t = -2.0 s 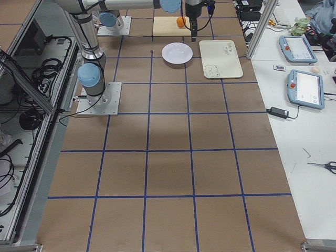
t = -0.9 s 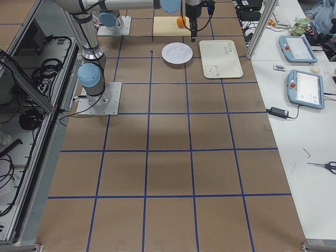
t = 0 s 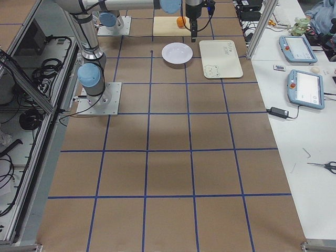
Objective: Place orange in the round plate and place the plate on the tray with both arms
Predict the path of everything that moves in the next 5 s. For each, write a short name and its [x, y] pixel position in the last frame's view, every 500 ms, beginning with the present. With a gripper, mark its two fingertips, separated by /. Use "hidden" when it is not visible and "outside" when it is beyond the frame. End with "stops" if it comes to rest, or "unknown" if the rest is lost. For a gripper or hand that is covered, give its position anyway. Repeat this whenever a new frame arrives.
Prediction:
orange: [181, 22] [181, 22] [181, 22] [181, 22] [181, 22] [181, 22] [182, 22] [183, 22] hidden [190, 30] [185, 38]
robot's left gripper: outside outside outside outside [182, 6]/[185, 12] [180, 15]/[183, 20] [180, 18]/[184, 24] [184, 19]/[187, 23] [193, 17]/[196, 21] [190, 28]/[195, 32] [183, 41]/[188, 44]

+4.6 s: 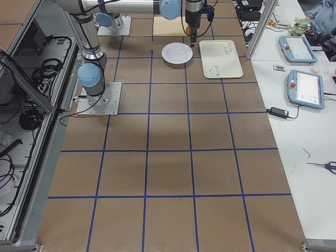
orange: [190, 30] [184, 39] [179, 46] [178, 48] [177, 49] [177, 49] hidden hidden hidden hidden hidden
robot's left gripper: [190, 30]/[195, 33] [182, 42]/[187, 45] [179, 44]/[184, 48] [186, 36]/[193, 39] [193, 20]/[199, 24] [189, 3]/[193, 8] outside outside stops
robot's right gripper: [192, 36]/[192, 47] [191, 37]/[192, 47] [191, 37]/[192, 48] [191, 38]/[191, 48] [190, 39]/[190, 51] [188, 47]/[186, 59] [183, 53]/[181, 64] [182, 54]/[179, 65] [179, 55]/[177, 66] [176, 57]/[175, 64] [176, 59]/[175, 61]

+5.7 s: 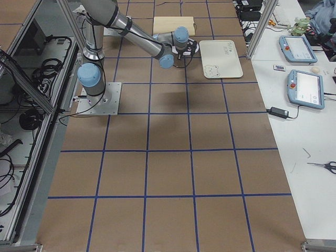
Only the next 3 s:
round white plate: [184, 47] [202, 49] [221, 51] [224, 54] stops
robot's right gripper: [183, 52]/[183, 53] [201, 51]/[201, 52] [223, 58]/[223, 59] [222, 61]/[221, 64] [224, 57]/[223, 67] [214, 45]/[215, 57] [191, 35]/[192, 46]

